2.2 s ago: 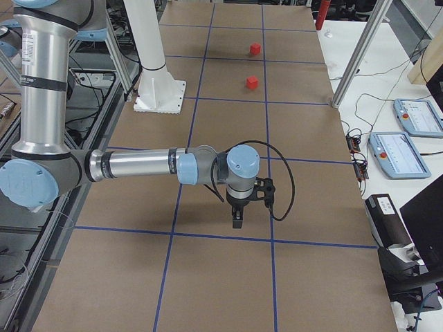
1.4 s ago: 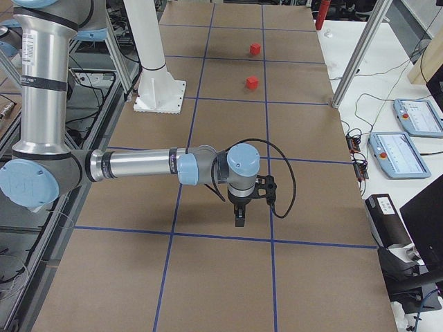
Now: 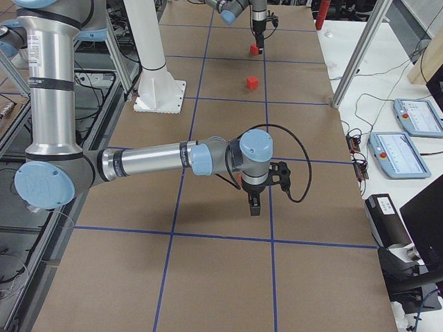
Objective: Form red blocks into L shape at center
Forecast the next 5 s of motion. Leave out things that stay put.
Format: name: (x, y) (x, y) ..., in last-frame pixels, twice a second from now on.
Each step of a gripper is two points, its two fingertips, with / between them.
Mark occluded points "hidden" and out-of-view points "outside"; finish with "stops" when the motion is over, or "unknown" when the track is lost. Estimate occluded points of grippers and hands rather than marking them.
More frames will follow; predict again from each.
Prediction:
red block: (252, 82) (252, 82) (252, 82) (252, 82) (253, 82) (254, 83) (257, 91) (256, 94) (255, 98) stops
robot's left gripper: (257, 48)/(259, 55) (255, 68)/(260, 76) (252, 74)/(257, 83) (249, 77)/(253, 86) (249, 81)/(252, 86) (252, 80)/(255, 85) (255, 87)/(256, 93) (255, 92)/(255, 98) (253, 94)/(254, 99) (254, 90)/(255, 99) (263, 75)/(265, 83)
robot's right gripper: (251, 188)/(254, 211) (250, 189)/(252, 213) (250, 189)/(252, 212) (250, 188)/(253, 211) (250, 188)/(253, 212) (249, 188)/(251, 212) (248, 186)/(250, 210) (248, 187)/(250, 210) (247, 188)/(249, 212) (248, 188)/(250, 211) (248, 172)/(254, 194)

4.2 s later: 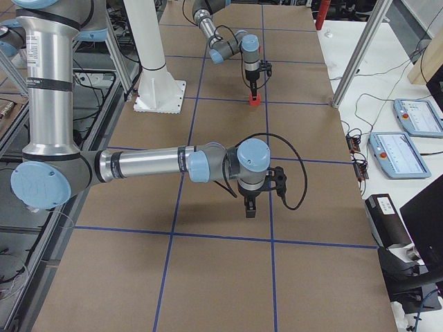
red block: hidden hidden hidden (246, 178) (246, 178) (246, 178) (246, 178) (246, 178) (246, 176) (250, 149) (253, 123)
robot's left gripper: (253, 93)/(254, 100) (257, 87)/(258, 96) (265, 65)/(267, 74) (266, 52)/(267, 60) (265, 50)/(266, 58) (265, 50)/(265, 58) (264, 50)/(265, 58) (264, 50)/(265, 58) (262, 49)/(263, 57) (261, 48)/(261, 56) (259, 37)/(259, 45)
robot's right gripper: (247, 188)/(249, 212) (249, 185)/(252, 208) (246, 165)/(252, 186) (247, 154)/(257, 170) (247, 156)/(259, 170) (243, 163)/(255, 176) (243, 167)/(255, 180) (242, 169)/(253, 182) (243, 172)/(250, 180) (248, 151)/(255, 159) (250, 114)/(254, 122)

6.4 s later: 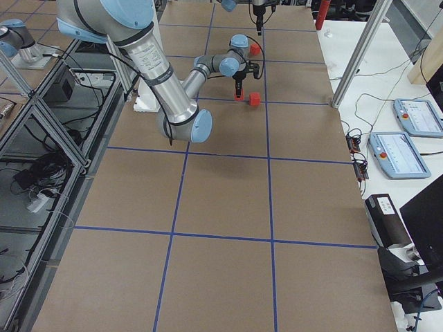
red block: (239, 95) (242, 96) (245, 98) stops
robot's left gripper: (260, 27)/(259, 35) (260, 27)/(259, 35) (260, 27)/(258, 35) (260, 27)/(258, 35) (260, 27)/(258, 36) (260, 27)/(258, 36) (260, 27)/(258, 36) (259, 28)/(257, 36) (258, 31)/(259, 39) (256, 33)/(260, 40) (253, 39)/(259, 46)
robot's right gripper: (238, 91)/(238, 97) (243, 93)/(243, 100) (245, 94)/(245, 101) (247, 93)/(247, 99) (247, 93)/(247, 99) (247, 93)/(247, 100) (249, 90)/(249, 101) (253, 87)/(253, 98) (260, 84)/(260, 96) (263, 87)/(263, 99) (264, 88)/(264, 100)

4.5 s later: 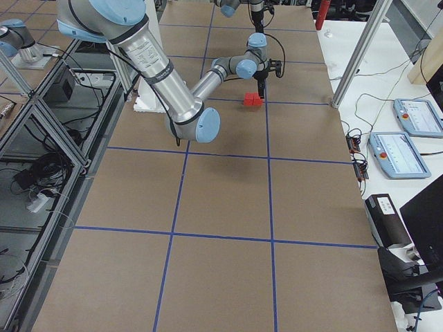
robot's left gripper: (256, 33)/(260, 40) (253, 39)/(259, 45) (252, 41)/(258, 48) (253, 43)/(260, 50) (253, 43)/(260, 50) (254, 46)/(259, 50) (258, 45)/(262, 49) (264, 48)/(270, 51) (261, 62)/(269, 64) (259, 74)/(267, 76) (259, 80)/(268, 81)
robot's right gripper: (263, 87)/(263, 99) (264, 88)/(264, 100) (264, 89)/(264, 101) (264, 89)/(264, 101) (264, 89)/(265, 101) (265, 90)/(265, 102) (266, 89)/(267, 101) (274, 97)/(276, 110) (272, 107)/(276, 122) (268, 108)/(272, 123) (267, 107)/(272, 122)

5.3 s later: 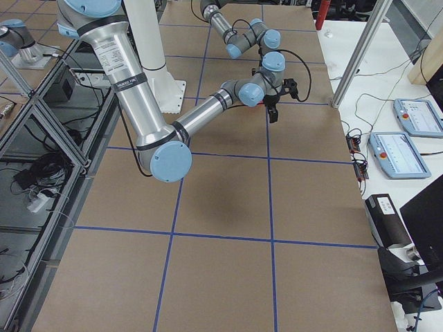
robot's left gripper: (257, 83)/(265, 84) (255, 86)/(263, 87) (255, 87)/(264, 88) (254, 89)/(263, 89) (254, 89)/(262, 90) (253, 90)/(262, 90) (252, 89)/(263, 91) (251, 87)/(266, 89) (256, 74)/(270, 78) (260, 48)/(270, 54) (265, 27)/(270, 36)
robot's right gripper: (267, 107)/(272, 122) (266, 106)/(271, 122) (266, 107)/(271, 122) (267, 107)/(271, 123) (266, 108)/(271, 123) (266, 107)/(271, 123) (266, 108)/(271, 123) (266, 107)/(271, 123) (269, 106)/(273, 122) (272, 116)/(275, 132) (277, 135)/(280, 151)

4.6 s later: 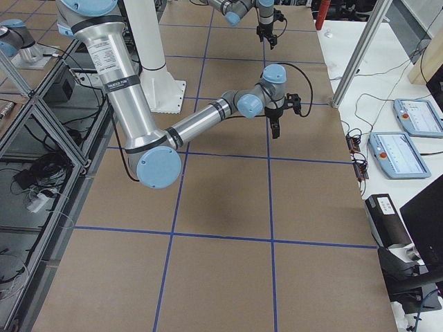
robot's left gripper: (261, 43)/(271, 50) (266, 24)/(270, 33) (267, 4)/(266, 13) outside outside outside/(249, 1) outside stops
robot's right gripper: (272, 121)/(275, 136) (280, 139)/(283, 154) (287, 165)/(292, 184) (278, 185)/(281, 207) (270, 194)/(271, 218) (266, 196)/(267, 221) (263, 191)/(263, 215) (258, 193)/(257, 217) stops

